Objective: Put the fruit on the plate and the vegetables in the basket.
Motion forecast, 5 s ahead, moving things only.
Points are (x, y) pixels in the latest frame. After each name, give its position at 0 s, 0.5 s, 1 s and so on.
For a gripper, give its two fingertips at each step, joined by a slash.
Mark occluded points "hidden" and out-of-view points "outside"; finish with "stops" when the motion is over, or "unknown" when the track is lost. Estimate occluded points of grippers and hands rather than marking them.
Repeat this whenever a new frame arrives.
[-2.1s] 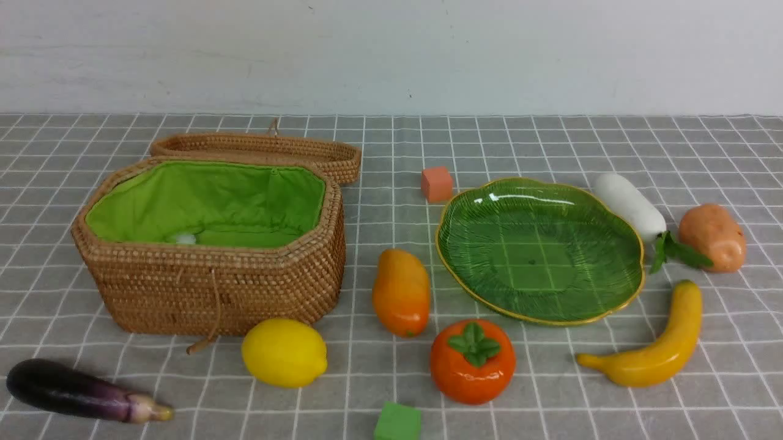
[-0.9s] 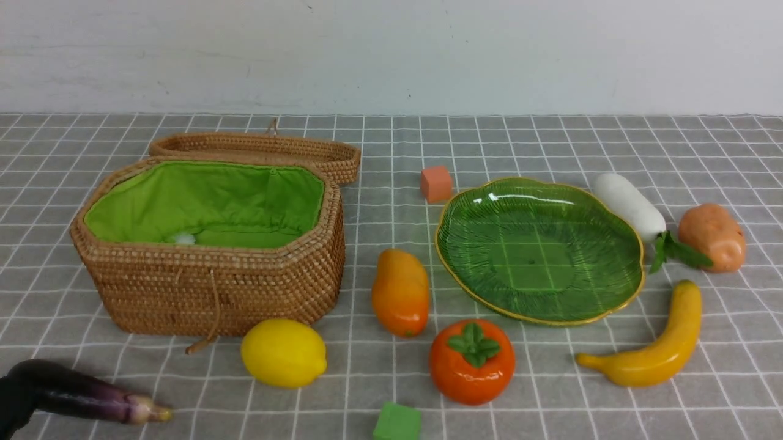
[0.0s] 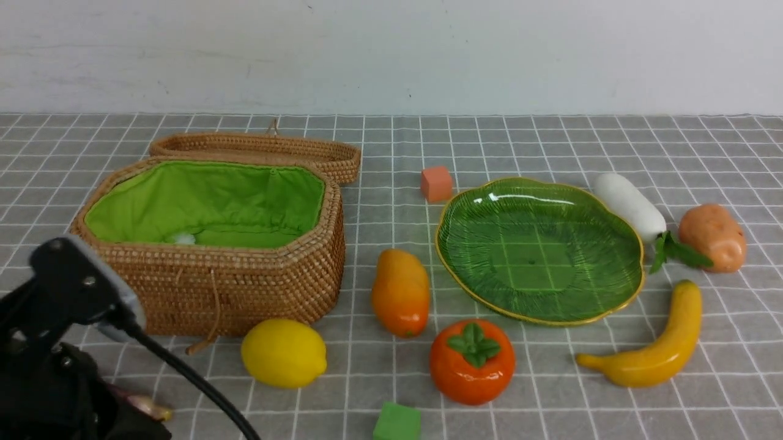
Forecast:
purple eggplant: (83, 391) (83, 391) (79, 395) (98, 330) (134, 217) (202, 164) (229, 236) hidden hidden hidden hidden
robot's left gripper: outside (80, 405)/outside (103, 380)/(97, 433) (96, 395)/(91, 428) (68, 302)/(78, 338) (237, 140)/(246, 173) (241, 154)/(261, 219) (249, 365)/(249, 374) (262, 364)/outside (291, 332)/(289, 405) (292, 326)/(289, 395)

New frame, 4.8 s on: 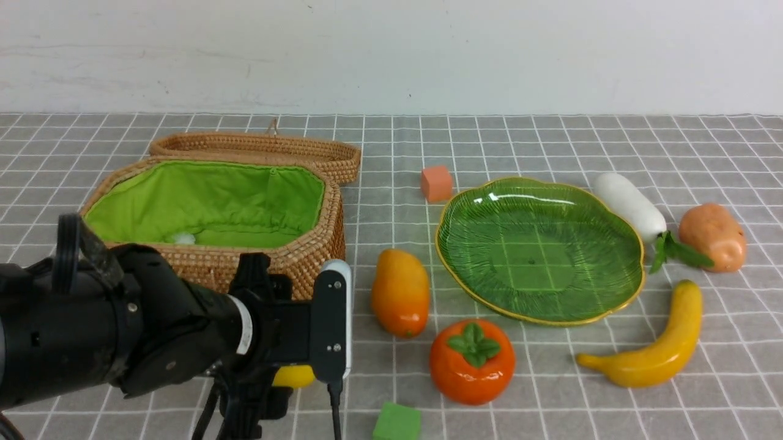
yellow lemon: (284, 353) (284, 353) (284, 353) (284, 353) (264, 390) (423, 303) (521, 254) (556, 260) (562, 279) stops
robot's left gripper: (288, 319)/(286, 389) (300, 328)/(296, 395) (299, 332)/(292, 396) (289, 337)/(287, 395) (258, 364)/(263, 425) (355, 293)/(378, 350) (529, 227)/(565, 264) (535, 221)/(579, 263) (432, 228)/(466, 244) (386, 259)/(439, 288) (381, 286)/(423, 312)

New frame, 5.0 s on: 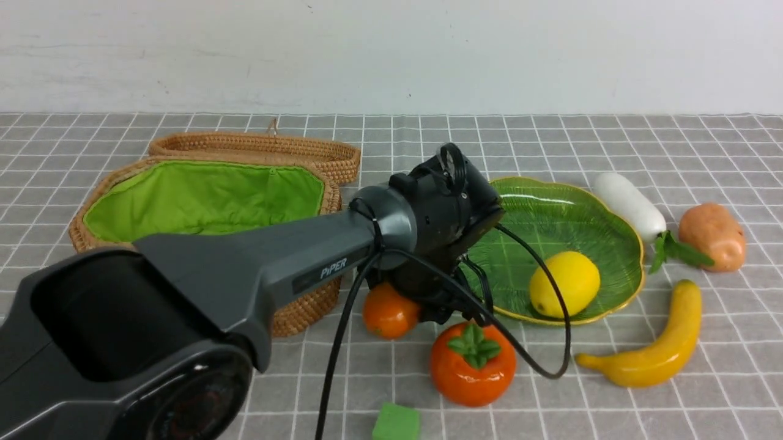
orange mango: (399, 301) (455, 282) (505, 259) (529, 248) stops
red-orange persimmon: (473, 363) (473, 363) (473, 363) (473, 363) (473, 363) (473, 363) (473, 363) (464, 359) (449, 357) (443, 356) (512, 235)
robot's left gripper: (381, 286)/(423, 312) (458, 194)/(507, 216) (489, 226)/(542, 259) (432, 62)/(449, 67) (200, 275)/(200, 275) (70, 392)/(70, 392) (70, 393)/(70, 393) (71, 394)/(71, 394) (71, 395)/(71, 395) (71, 396)/(71, 396) (104, 394)/(104, 394)
robot's right gripper: outside outside outside outside (592, 360)/(618, 362) (499, 343)/(549, 361) (480, 353)/(535, 377) (464, 354)/(514, 379) (436, 347)/(486, 363) (422, 345)/(465, 355) (471, 220)/(514, 228)

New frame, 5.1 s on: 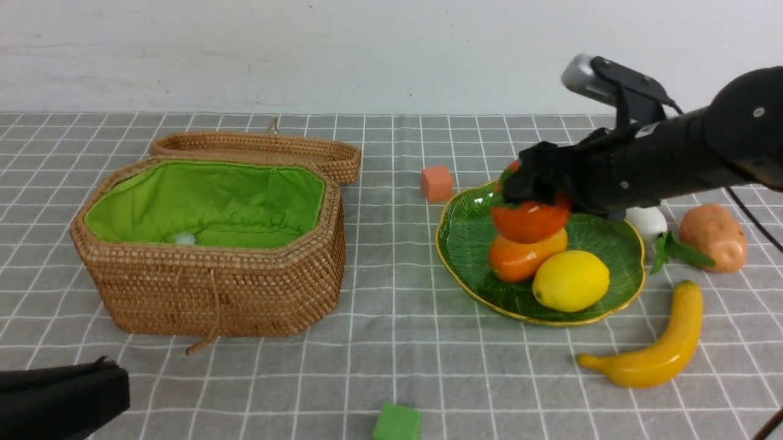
red-orange persimmon: (530, 205) (514, 196) (534, 198) (545, 205) (540, 205) (539, 205) (538, 205) (534, 205) stops
yellow banana: (658, 347) (658, 347) (658, 347) (658, 347) (664, 307) (671, 257) (656, 229) (610, 235) (598, 244) stops
brown potato: (712, 237) (712, 237) (712, 237) (712, 237) (712, 237) (712, 237) (712, 237) (712, 237) (715, 239) (723, 242) (743, 219)
robot's left gripper: (121, 385)/(121, 385) (145, 372)/(145, 372) (149, 373)/(149, 373) (149, 374)/(149, 374) (153, 388)/(153, 388) (152, 392)/(152, 392) (161, 350)/(161, 350) (165, 352)/(165, 352) (162, 330)/(162, 330) (162, 329)/(162, 329) (164, 362)/(165, 362)
robot's right gripper: (510, 193)/(552, 203) (498, 182)/(535, 191) (493, 189)/(540, 198) (705, 278)/(718, 281) (653, 324)/(704, 345) (683, 339)/(718, 346) (619, 226)/(640, 215) (596, 234)/(629, 219) (707, 211)/(760, 217) (686, 232)/(740, 243) (694, 209)/(747, 220)

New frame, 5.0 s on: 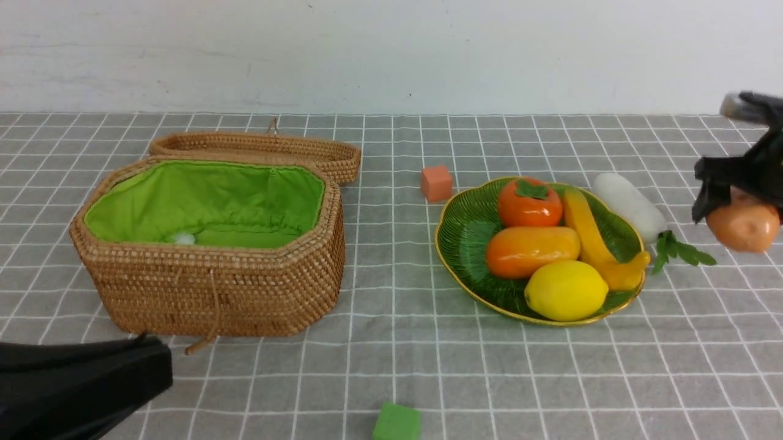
brown potato: (743, 219) (352, 128) (242, 227) (234, 233) stops
white radish with green leaves: (641, 216) (641, 216) hidden (641, 216) (641, 216) (645, 218) (653, 221) (661, 224) (617, 117) (288, 174) (201, 225)
robot's left gripper: (164, 362)/(165, 362) (44, 303)/(45, 303) (2, 269)/(3, 269) (121, 317)/(122, 317) (166, 364)/(167, 364) (169, 356)/(170, 357) (169, 355)/(170, 357) (168, 354)/(171, 356) (136, 342)/(139, 343) (1, 291)/(5, 291) (40, 290)/(43, 290)
robot's right gripper: (694, 209)/(747, 220) (285, 106)/(331, 97) (186, 169)/(241, 145) (512, 100)/(531, 92) (653, 158)/(696, 159) (603, 193)/(645, 196) (607, 194)/(648, 197) (618, 213)/(655, 215) (550, 99)/(587, 100) (171, 133)/(215, 105) (235, 142)/(269, 128)

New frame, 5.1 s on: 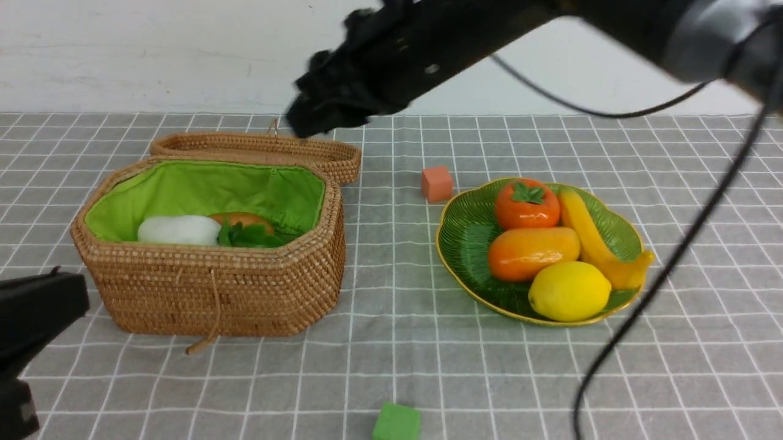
robot's left gripper: (71, 289)/(73, 290) (93, 416)/(95, 418) outside outside outside outside outside (25, 415)/(25, 415) outside stops
robot's right gripper: (295, 124)/(318, 117) (604, 218)/(604, 218) (739, 435)/(741, 434) outside outside outside stops

